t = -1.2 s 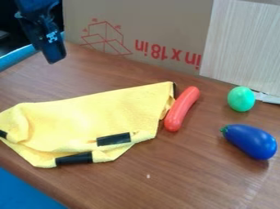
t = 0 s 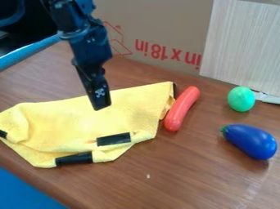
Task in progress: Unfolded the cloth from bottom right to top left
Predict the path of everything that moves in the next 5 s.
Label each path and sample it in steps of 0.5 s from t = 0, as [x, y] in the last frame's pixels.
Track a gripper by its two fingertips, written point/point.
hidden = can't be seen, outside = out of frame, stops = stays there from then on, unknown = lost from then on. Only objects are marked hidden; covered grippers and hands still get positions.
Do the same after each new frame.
yellow cloth with black tape: [85, 123] [85, 123] [85, 123] [85, 124] [85, 124] [84, 124] [84, 121] [82, 115] [79, 106] [75, 102] [73, 101]
black robot gripper: [103, 108]/[98, 92] [115, 129]/[109, 110] [122, 144]/[116, 125] [121, 148]/[116, 132] [119, 147]/[117, 141] [104, 140]/[102, 135] [92, 101]/[90, 97] [80, 75]/[78, 71] [66, 56]/[65, 53] [63, 49]/[61, 46] [63, 51]/[61, 48]

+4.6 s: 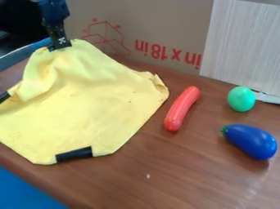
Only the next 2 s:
black robot gripper: [63, 47]/[61, 44] [63, 51]/[61, 49] [62, 47]/[60, 45] [63, 51]/[61, 46] [63, 54]/[62, 46]

